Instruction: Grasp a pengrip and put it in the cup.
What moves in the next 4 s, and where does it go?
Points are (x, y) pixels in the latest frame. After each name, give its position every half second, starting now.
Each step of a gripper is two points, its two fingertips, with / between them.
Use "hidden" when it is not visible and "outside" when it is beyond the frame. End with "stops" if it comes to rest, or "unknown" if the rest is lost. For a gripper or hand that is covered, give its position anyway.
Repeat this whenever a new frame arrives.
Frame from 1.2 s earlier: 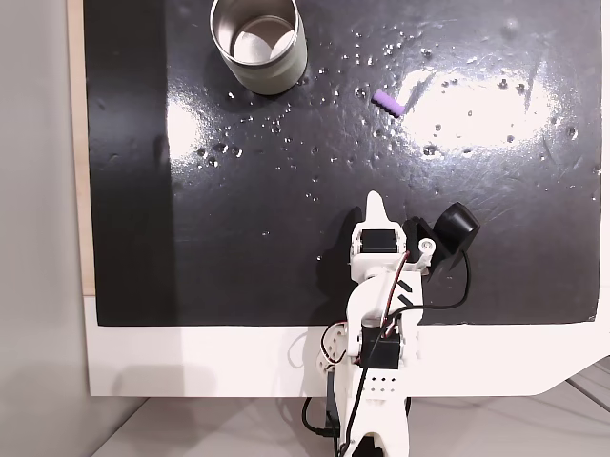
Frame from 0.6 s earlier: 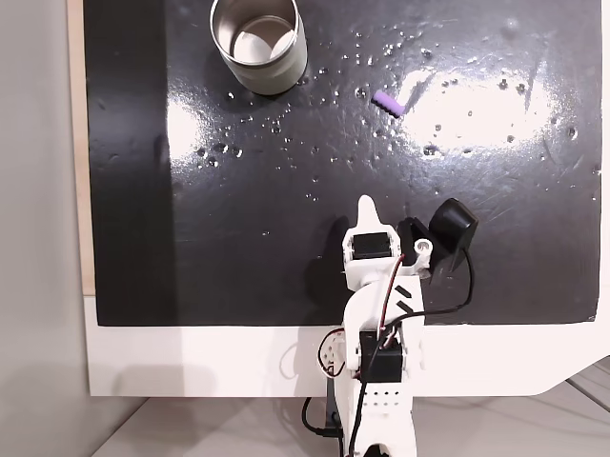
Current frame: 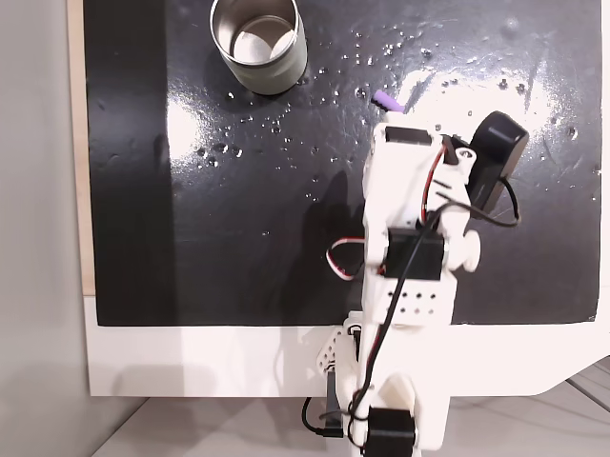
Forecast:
purple pengrip: (388, 104) hidden hidden (389, 102) (391, 99) (374, 87) (332, 56) (291, 24) (266, 12)
gripper: (389, 126)/(391, 117) (387, 109)/(401, 70) (384, 116)/(398, 78) (395, 115)/(408, 86) (397, 110)/(399, 104) (400, 110)/(401, 108) (376, 62)/(377, 59) (303, 29)/(303, 26) (273, 11)/(274, 9)

